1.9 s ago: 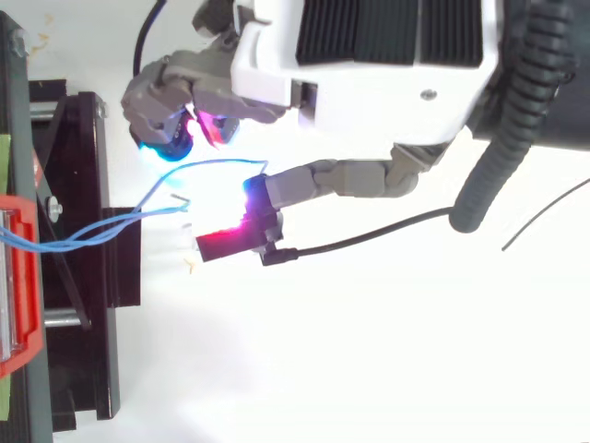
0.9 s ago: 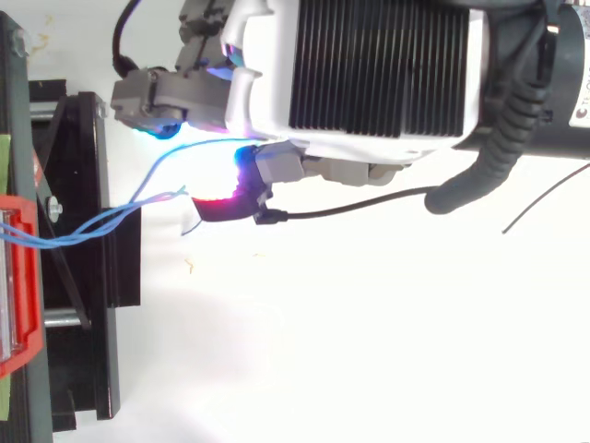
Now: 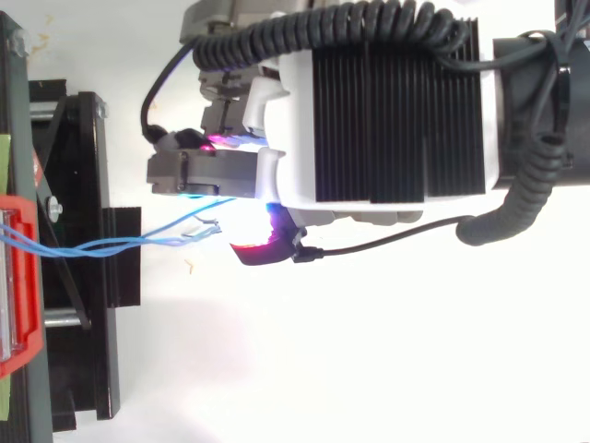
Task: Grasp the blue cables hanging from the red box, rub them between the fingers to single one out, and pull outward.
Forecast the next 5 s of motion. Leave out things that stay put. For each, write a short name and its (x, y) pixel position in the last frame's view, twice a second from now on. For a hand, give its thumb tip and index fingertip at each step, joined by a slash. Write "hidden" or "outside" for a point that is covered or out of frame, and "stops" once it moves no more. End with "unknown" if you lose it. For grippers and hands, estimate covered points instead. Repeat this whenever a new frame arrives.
blue cables: (135, 236) (135, 228) (135, 239) (134, 249) (134, 257) (133, 266) (135, 258) (138, 250) (140, 242) (144, 253) (148, 264)
five-fingered robot hand: (234, 247)/(195, 192) (236, 223)/(198, 192) (233, 239)/(195, 220) (229, 251)/(191, 243) (224, 251)/(189, 252) (219, 251)/(187, 260) (230, 242)/(195, 242) (242, 234)/(203, 223) (253, 225)/(210, 205) (273, 272)/(232, 227) (293, 319)/(254, 249)

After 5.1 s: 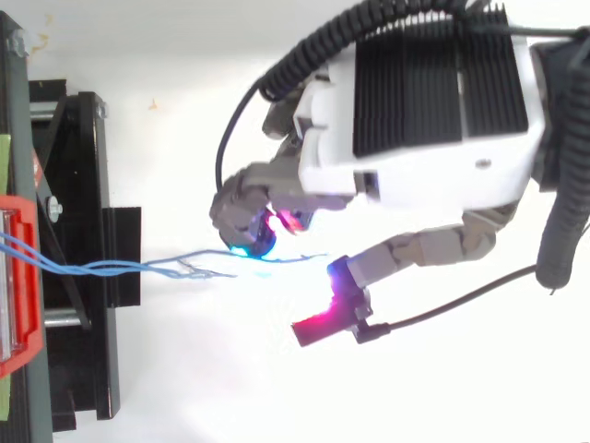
blue cables: (149, 266) (149, 224) (149, 216) (150, 213) (151, 208) (152, 203) (153, 196) (154, 198) (151, 207) (149, 217) (149, 227)
five-fingered robot hand: (297, 329)/(258, 253) (278, 255)/(253, 209) (258, 226)/(242, 208) (254, 212)/(242, 213) (255, 200)/(245, 218) (254, 183)/(246, 217) (253, 151)/(248, 186) (262, 130)/(264, 141) (240, 148)/(243, 151) (235, 181)/(240, 176) (242, 225)/(247, 210)

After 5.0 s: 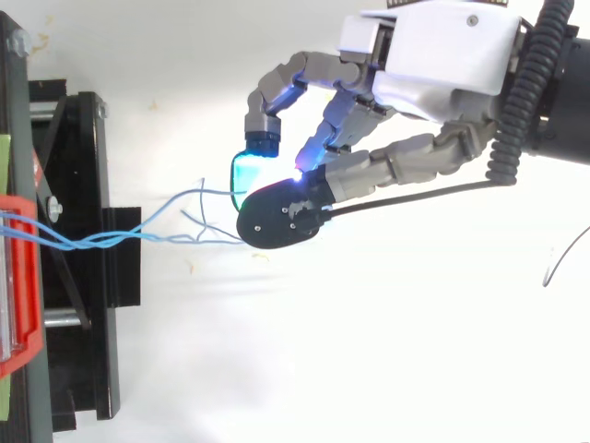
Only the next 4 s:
blue cables: (149, 227) (148, 233) (141, 256) (136, 276) (132, 281) (129, 284) stops
five-fingered robot hand: (242, 225)/(247, 210) (239, 249)/(244, 231) (233, 296)/(230, 277) (226, 320)/(216, 304) (225, 331)/(204, 317) (221, 343)/(195, 328) stops

